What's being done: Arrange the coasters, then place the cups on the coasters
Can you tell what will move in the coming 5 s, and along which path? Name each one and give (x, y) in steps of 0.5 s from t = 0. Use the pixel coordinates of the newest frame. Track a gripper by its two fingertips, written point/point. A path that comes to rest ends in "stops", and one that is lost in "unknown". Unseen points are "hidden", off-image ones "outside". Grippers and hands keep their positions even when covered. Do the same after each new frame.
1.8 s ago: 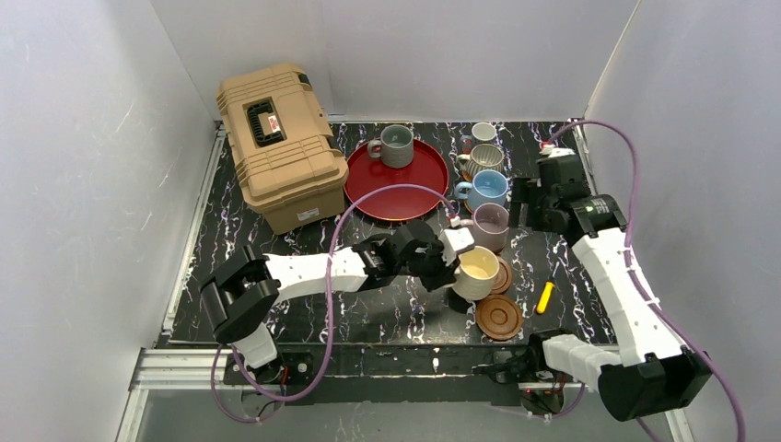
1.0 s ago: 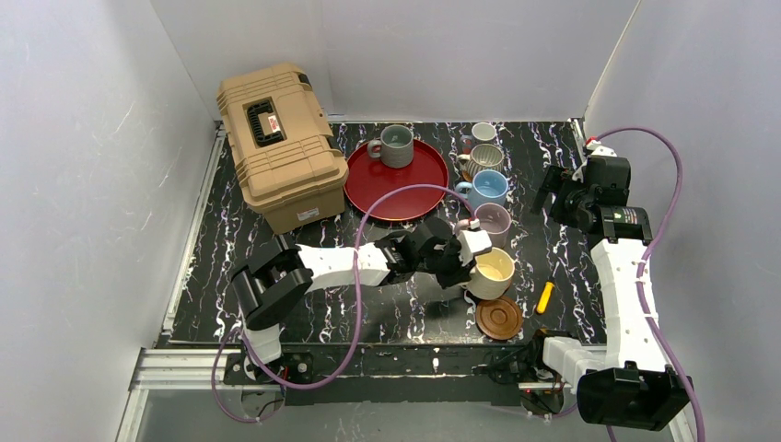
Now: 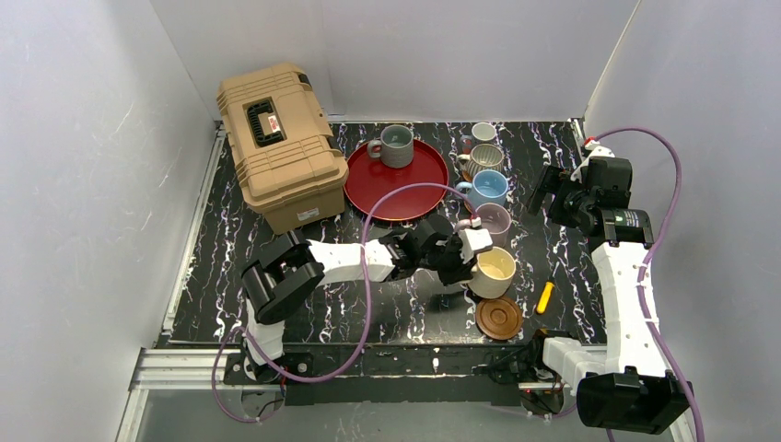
robot's left gripper: (472, 272)/(473, 276) (472, 268)/(473, 271) (473, 267)/(474, 270) (474, 266)/(475, 270) (474, 262)/(476, 269) (473, 256)/(478, 270) (466, 240)/(476, 261) (425, 195)/(449, 217) (382, 145)/(408, 149) (376, 140)/(397, 142) (377, 128)/(395, 129)

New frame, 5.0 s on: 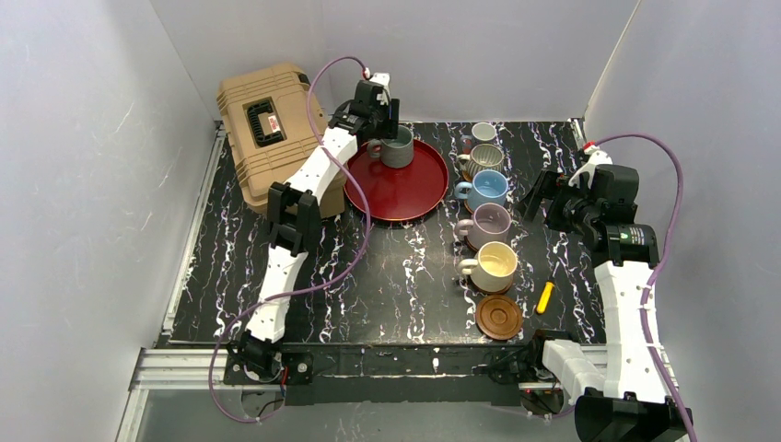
gray mug: (394, 145) (394, 145) (395, 147) (401, 154) (396, 169) (395, 176) (394, 182) (394, 184) (394, 184) (392, 178) (392, 187)
robot's left gripper: (377, 129)/(395, 130) (381, 136)/(395, 137) (384, 137)/(395, 138) (390, 140)/(390, 140) (383, 158)/(384, 158) (377, 174)/(385, 173) (382, 161)/(392, 161) (383, 169)/(394, 171) (383, 179)/(385, 179) (380, 177)/(382, 177) (373, 177)/(375, 178)

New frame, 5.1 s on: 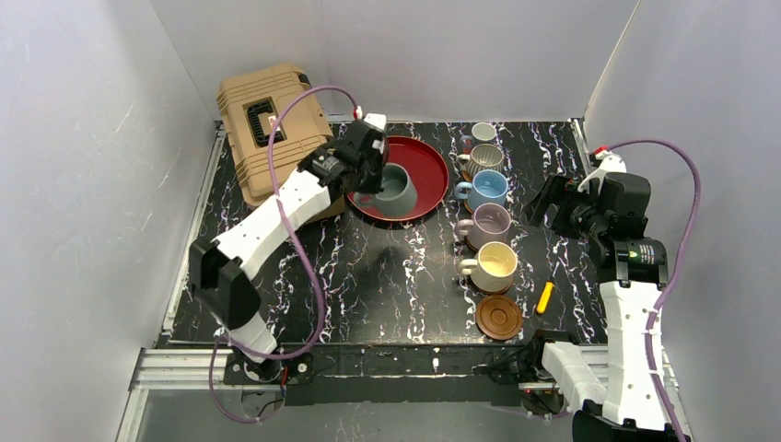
gray mug: (393, 190) (416, 264) (461, 307) (487, 315) (496, 314) (499, 314) stops
robot's left gripper: (375, 185)/(377, 185) (400, 255)/(402, 256) (446, 291)/(448, 292) (472, 299)/(474, 300) (481, 298)/(483, 299) (486, 299)/(488, 300) stops
robot's right gripper: (525, 206)/(561, 216) (531, 202)/(568, 212) (545, 194)/(585, 207) stops

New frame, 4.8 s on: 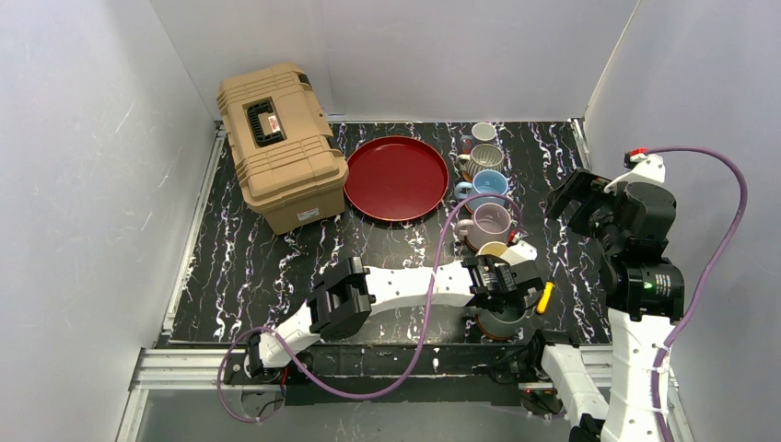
robot's left gripper: (488, 295)/(490, 296) (488, 294)/(492, 297) (487, 292)/(498, 299) (483, 289)/(504, 301) (473, 294)/(496, 316) (478, 296)/(496, 318) (478, 304)/(495, 327) (458, 281)/(483, 307) (383, 219)/(417, 234) (269, 189)/(307, 182) (214, 221)/(255, 207)

